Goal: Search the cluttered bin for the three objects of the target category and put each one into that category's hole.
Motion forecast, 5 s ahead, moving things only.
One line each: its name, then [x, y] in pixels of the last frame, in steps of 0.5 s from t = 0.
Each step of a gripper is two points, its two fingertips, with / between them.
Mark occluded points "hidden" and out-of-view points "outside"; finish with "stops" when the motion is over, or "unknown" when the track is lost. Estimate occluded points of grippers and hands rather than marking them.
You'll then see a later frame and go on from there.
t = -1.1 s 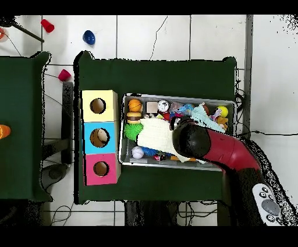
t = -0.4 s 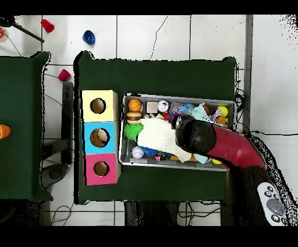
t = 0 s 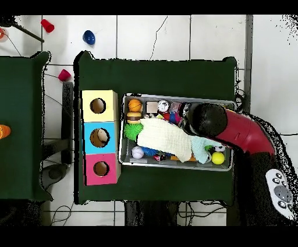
robot gripper: [186, 126]/[189, 115] [193, 117]/[197, 106] [192, 113]/[195, 101] [185, 111]/[189, 100] [180, 111]/[183, 101] [178, 110]/[181, 100] [178, 107]/[180, 97] [171, 108]/[174, 98] [162, 112]/[165, 101] [159, 114]/[162, 104] [163, 116]/[167, 107]

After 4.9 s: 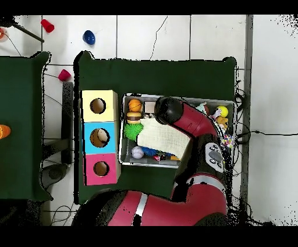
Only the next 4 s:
robot gripper: [161, 115]/[164, 106] [169, 118]/[173, 108] [175, 118]/[179, 109] [174, 119]/[177, 110] [173, 118]/[176, 110] [173, 118]/[177, 109] [176, 117]/[179, 108] [171, 116]/[175, 107] [165, 114]/[169, 106]

